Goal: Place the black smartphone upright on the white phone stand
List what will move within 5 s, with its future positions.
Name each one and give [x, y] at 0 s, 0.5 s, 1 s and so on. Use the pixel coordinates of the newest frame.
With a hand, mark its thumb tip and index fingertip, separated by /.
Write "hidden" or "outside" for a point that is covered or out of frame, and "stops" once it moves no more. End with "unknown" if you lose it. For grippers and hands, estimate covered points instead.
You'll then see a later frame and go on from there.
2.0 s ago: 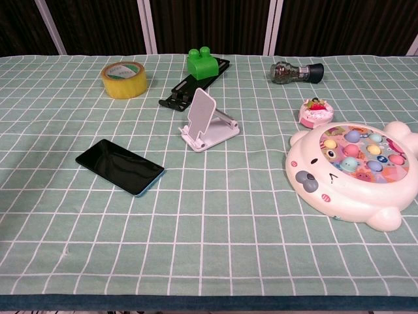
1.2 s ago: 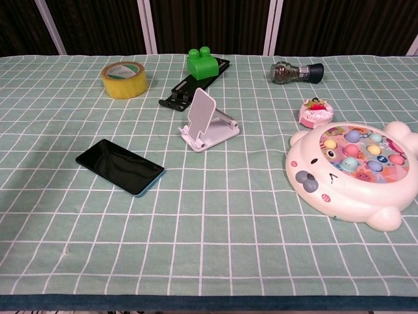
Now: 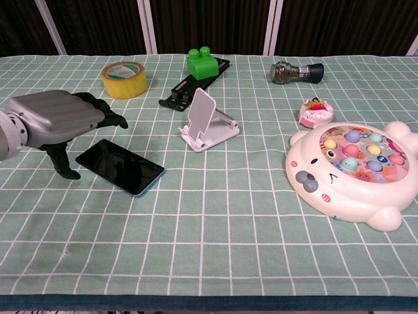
black smartphone: [120, 167] [120, 167] [120, 169] [117, 170] [123, 145] [168, 111] [193, 78] [192, 75] [192, 82] [195, 85] [197, 88]
five-fingered robot hand: [78, 177]/[126, 126] [93, 186]/[135, 144] [100, 186]/[135, 154] [101, 185]/[132, 155] [110, 164]/[137, 130] [162, 135]/[171, 97] [199, 100]/[190, 68] [200, 94]/[187, 68] [203, 99]/[187, 74] [206, 100]/[189, 77] [208, 102]/[192, 79]

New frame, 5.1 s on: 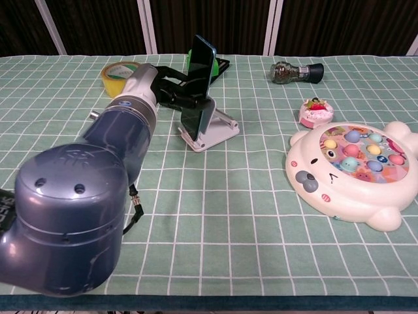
black smartphone: [198, 88] [197, 92] [198, 96] [200, 97] [200, 97] [201, 98] stops
five-fingered robot hand: [209, 103]/[192, 80] [209, 106]/[191, 82] [210, 110]/[192, 86] [211, 112]/[193, 87] [211, 112]/[193, 87] [211, 113]/[194, 86] [211, 114]/[196, 84] [214, 119]/[194, 84] [202, 117]/[173, 70] [113, 85]/[76, 35] outside

